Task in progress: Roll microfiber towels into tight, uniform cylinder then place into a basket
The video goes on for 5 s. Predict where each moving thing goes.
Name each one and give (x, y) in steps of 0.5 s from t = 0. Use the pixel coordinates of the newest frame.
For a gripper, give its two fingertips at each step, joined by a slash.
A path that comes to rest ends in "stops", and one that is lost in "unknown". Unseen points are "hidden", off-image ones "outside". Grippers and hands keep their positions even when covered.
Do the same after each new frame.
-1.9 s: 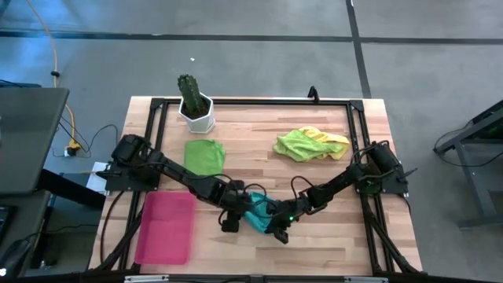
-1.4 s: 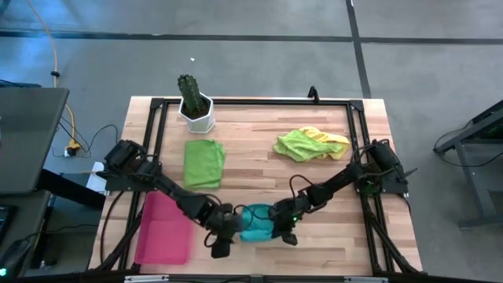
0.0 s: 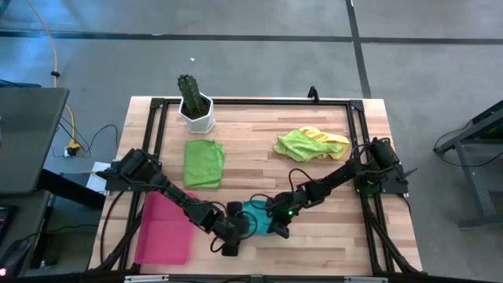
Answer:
teal microfiber towel: (256, 219) (256, 222) (257, 224) (256, 225) (256, 226) stops
robot's left gripper: (245, 228)/(245, 239) (242, 238)/(243, 240) (243, 243)/(243, 244) (242, 243)/(242, 244) (243, 241)/(244, 242) (243, 241)/(244, 242) (243, 241)/(244, 242) (243, 241)/(244, 242) (244, 241)/(244, 242) (245, 240)/(245, 245) (245, 235)/(243, 245)
robot's right gripper: (271, 233)/(271, 233) (271, 233)/(271, 233) (273, 234)/(270, 229) (274, 229)/(270, 225) (273, 238)/(269, 233) (271, 245)/(266, 237) (268, 244)/(264, 237) (268, 241)/(264, 233) (267, 239)/(264, 232) (266, 235)/(266, 234) (270, 242)/(270, 242)

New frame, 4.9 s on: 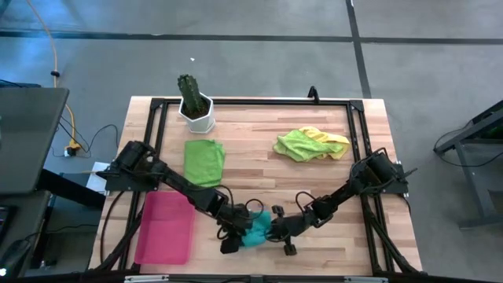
teal microfiber towel: (256, 230) (256, 229) (255, 228) (256, 229) (258, 231) (260, 233) (262, 232) (264, 230) (264, 230) (264, 233) (265, 236)
robot's right gripper: (269, 240)/(268, 240) (267, 239)/(267, 238) (266, 239)/(266, 239) (266, 239)/(267, 239) (269, 243)/(269, 240) (282, 241)/(278, 234) (276, 245)/(271, 235) (277, 246)/(273, 234) (275, 239)/(275, 232) (277, 239)/(277, 239) (280, 245)/(280, 244)

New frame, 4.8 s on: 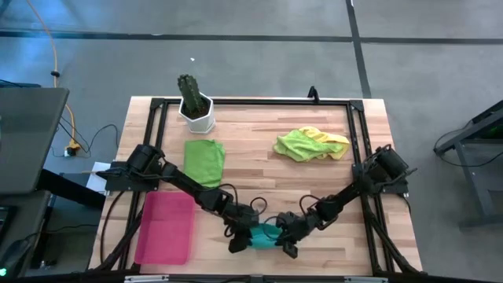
robot's left gripper: (252, 241)/(251, 246) (261, 227)/(258, 233) (256, 239)/(253, 245) (258, 232)/(255, 242) (259, 230)/(255, 242) (260, 228)/(257, 239) (259, 235)/(255, 246) (258, 236)/(254, 247) (256, 246)/(255, 249) (253, 253)/(253, 255) (254, 252)/(254, 253)

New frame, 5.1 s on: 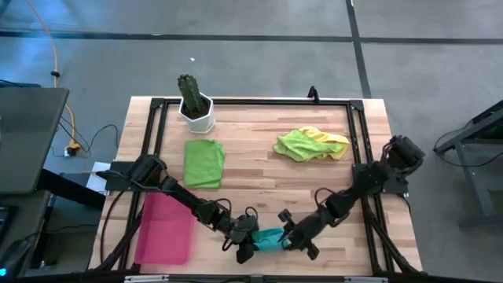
robot's left gripper: (254, 252)/(254, 253) (254, 252)/(254, 253) (254, 253)/(255, 255) (254, 253)/(254, 257) (258, 250)/(255, 259) (255, 240)/(253, 248) (257, 237)/(255, 245) (254, 238)/(252, 246) (254, 239)/(253, 245) (251, 248)/(251, 249) (249, 251)/(249, 252)
robot's right gripper: (283, 249)/(278, 242) (282, 252)/(278, 245) (277, 240)/(275, 233) (276, 236)/(276, 234) (280, 240)/(280, 240) (279, 236)/(279, 236) (278, 234)/(278, 233) (278, 233)/(278, 233) (277, 233)/(277, 233) (277, 234)/(276, 231) (278, 238)/(273, 233)

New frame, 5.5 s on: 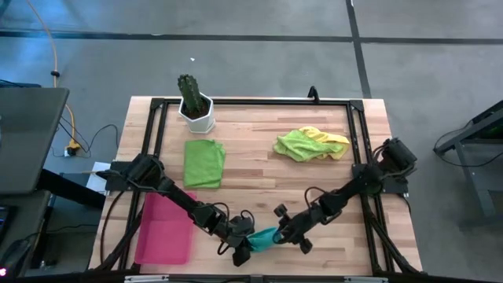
robot's left gripper: (251, 248)/(251, 249) (251, 248)/(252, 249) (251, 248)/(252, 249) (252, 248)/(252, 249) (253, 248)/(253, 249) (253, 249)/(253, 250) (257, 239)/(256, 246) (258, 239)/(255, 247) (258, 239)/(255, 249) (265, 238)/(262, 250) (267, 238)/(266, 249)
robot's right gripper: (278, 241)/(274, 236) (277, 239)/(273, 233) (278, 246)/(273, 238) (278, 246)/(271, 234) (275, 244)/(270, 233) (274, 240)/(273, 238) (281, 246)/(280, 246) (281, 245)/(281, 245) stops

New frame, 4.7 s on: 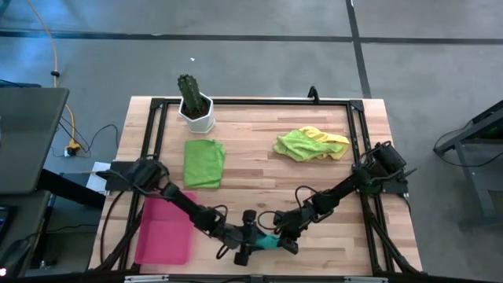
teal microfiber towel: (266, 241) (266, 241) (267, 241) (269, 242) (253, 241) (224, 235) (198, 223) (174, 208) (187, 207) (197, 207) (197, 208)
pink plastic basket: (166, 227) (166, 227) (166, 227) (166, 227) (166, 227) (166, 227) (166, 227) (166, 227) (173, 226) (178, 226) (178, 226)
robot's left gripper: (266, 237)/(264, 250) (267, 235)/(266, 247) (267, 237)/(266, 243) (265, 244)/(265, 246) (261, 244)/(261, 245) (223, 235)/(223, 237) (179, 221)/(179, 223) (167, 210)/(167, 211) (180, 210)/(181, 212) (193, 205)/(193, 206) (195, 205)/(194, 206)
robot's right gripper: (279, 242)/(279, 242) (278, 242)/(278, 242) (277, 243)/(277, 242) (278, 243)/(277, 239) (295, 244)/(289, 233) (300, 234)/(295, 223) (297, 230)/(293, 218) stops

